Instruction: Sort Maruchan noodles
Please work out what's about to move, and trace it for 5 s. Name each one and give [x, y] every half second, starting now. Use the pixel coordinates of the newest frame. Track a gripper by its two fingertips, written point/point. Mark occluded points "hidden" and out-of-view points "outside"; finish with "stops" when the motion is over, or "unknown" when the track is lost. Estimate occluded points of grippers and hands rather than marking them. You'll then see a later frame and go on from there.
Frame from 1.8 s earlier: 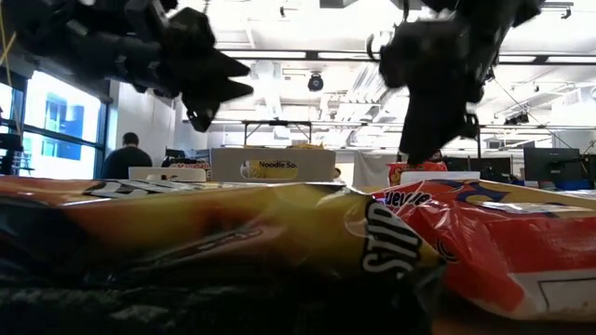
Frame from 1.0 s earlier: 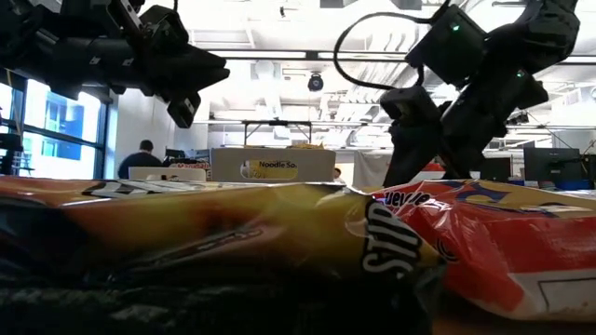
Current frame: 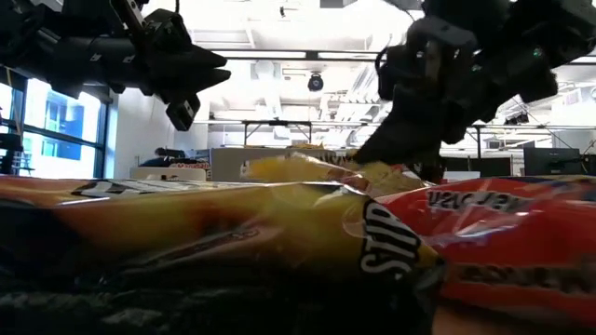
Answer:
yellow creamy chicken noodle packet: [337, 193] [337, 175] [339, 161] [343, 154] [348, 149] [347, 145] [319, 146] [292, 147] [278, 152] [283, 165] [287, 176]
robot's left gripper: [230, 74]/[227, 64] [268, 102]/[265, 73] [313, 141]/[325, 101] [324, 156]/[341, 116] [331, 141]/[339, 119] [327, 124]/[329, 112] [274, 58]/[272, 48] [263, 106]/[260, 103] [282, 150]/[278, 150] [293, 151]/[288, 154] [298, 133]/[293, 138]
robot's right gripper: [355, 162]/[355, 162] [353, 136]/[353, 136] [357, 124]/[357, 124] [359, 110]/[359, 110] [357, 97]/[357, 97] [355, 73]/[354, 82] [390, 17]/[385, 29] [381, 71]/[381, 71] [384, 79]/[384, 79] stops

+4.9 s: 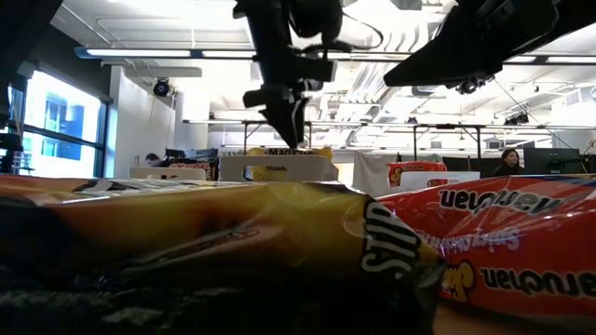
yellow creamy chicken noodle packet: [287, 176] [287, 176] [287, 176] [287, 176] [281, 175] [268, 174] [257, 175] [253, 179] stops
white bin with handle slot: [277, 179] [277, 179] [277, 179] [277, 179] [272, 178] [258, 178] [251, 178] stops
robot's left gripper: [297, 141]/[292, 146] [271, 110]/[268, 109] [259, 155]/[259, 155] [264, 141]/[264, 141] [215, 148]/[215, 148] [204, 158]/[204, 158] [197, 140]/[197, 140] [189, 113]/[189, 113] [208, 106]/[208, 106] [225, 143]/[225, 143] [242, 134]/[242, 134]
robot's right gripper: [384, 80]/[384, 80] [387, 86]/[387, 86] [373, 104]/[373, 104] [360, 166]/[360, 166] [341, 181]/[341, 181] [313, 164]/[313, 164] [308, 126]/[308, 126] [335, 114]/[335, 114] [310, 94]/[313, 98] [312, 101]/[312, 101] [305, 101]/[306, 102]

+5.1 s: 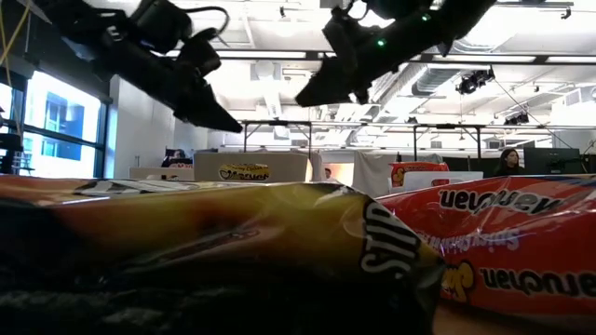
yellow creamy chicken noodle packet: [251, 181] [251, 181] [260, 180] [264, 162] [269, 169] [264, 179] stops
robot's left gripper: [241, 129]/[241, 129] [230, 130]/[230, 130] [229, 133]/[229, 133] [228, 135]/[228, 135] [227, 136]/[227, 136] [228, 129]/[228, 129] [234, 134]/[234, 134] [234, 137]/[234, 136] [255, 155]/[253, 152] [254, 189]/[250, 192] [249, 194]/[248, 194]
robot's right gripper: [295, 101]/[298, 104] [264, 158]/[277, 154] [286, 181]/[292, 176] [283, 155]/[286, 154] [293, 158]/[296, 161] [288, 165]/[296, 167] [285, 158]/[294, 159] [281, 141]/[288, 143] [294, 127]/[300, 129] [314, 96]/[318, 100] [314, 96]/[318, 100]

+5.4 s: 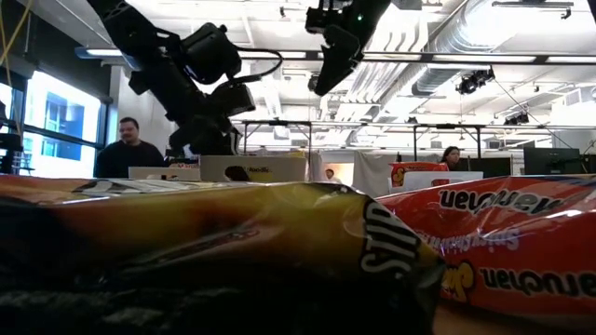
yellow creamy chicken noodle packet: [259, 180] [255, 179] [262, 154] [264, 144] [267, 134] [268, 133] [270, 126] [275, 136] [281, 157] [282, 165] [277, 171]
white bin with handle slot: [253, 179] [250, 179] [250, 179] [258, 179] [266, 180] [273, 180] [275, 180] [275, 180] [278, 180] [285, 180] [286, 181]
robot's left gripper: [249, 182]/[249, 182] [253, 152]/[253, 152] [260, 136]/[260, 136] [265, 125]/[265, 125] [267, 118]/[267, 118] [268, 115]/[268, 115] [255, 101]/[255, 96] [216, 91]/[215, 86] [209, 127]/[209, 127] [215, 168]/[215, 168] [220, 172]/[220, 172]
robot's right gripper: [318, 94]/[320, 95] [304, 94]/[306, 97] [277, 116]/[286, 113] [264, 127]/[277, 113] [263, 135]/[276, 119] [267, 133]/[273, 125] [272, 122]/[275, 118] [277, 128]/[276, 126] [280, 156]/[278, 154] [282, 161]/[281, 160] [272, 156]/[272, 150]

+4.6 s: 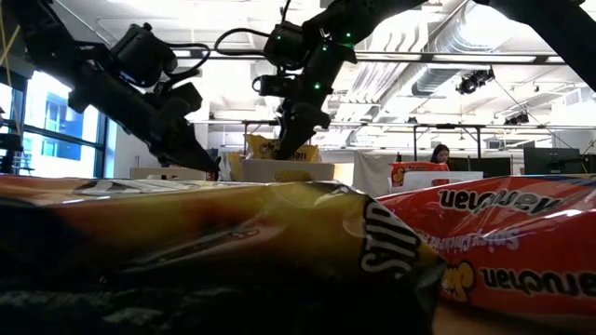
yellow creamy chicken noodle packet: [282, 167] [276, 172] [273, 174] stops
white bin with handle slot: [287, 181] [285, 181] [285, 181] [283, 181] [274, 181] stops
robot's left gripper: [218, 170]/[218, 170] [220, 172]/[220, 172] [220, 173]/[220, 173] [214, 177]/[214, 177] [218, 183]/[218, 183] [230, 182]/[230, 182] [225, 178]/[225, 178] [225, 179]/[225, 179] [226, 175]/[226, 175] [228, 150]/[228, 150] [212, 131]/[212, 131]
robot's right gripper: [280, 160]/[278, 158] [270, 155]/[270, 148] [289, 140]/[287, 135] [325, 180]/[324, 180] [318, 189]/[318, 189] [330, 168]/[330, 168] [309, 136]/[309, 136] [288, 160]/[288, 160] [285, 153]/[285, 153] [295, 132]/[295, 132] [310, 97]/[310, 97]

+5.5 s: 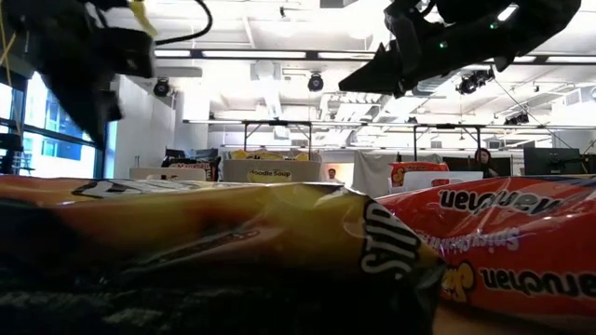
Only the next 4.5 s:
black fire noodle packet: hidden hidden hidden hidden [78, 132] [125, 113] [171, 76] [177, 51] [200, 2] hidden
robot's left gripper: [97, 143]/[95, 139] outside outside outside [63, 94]/[63, 93] [155, 42]/[155, 42] [190, 17]/[190, 17] [196, 0]/outside outside outside
robot's right gripper: [338, 86]/[338, 86] [339, 88]/[339, 88] [337, 83]/[337, 83] [333, 73]/[333, 73] [286, 75]/[292, 105] [175, 44]/[193, 94] [172, 49]/[192, 93] [170, 30]/[178, 52] outside outside

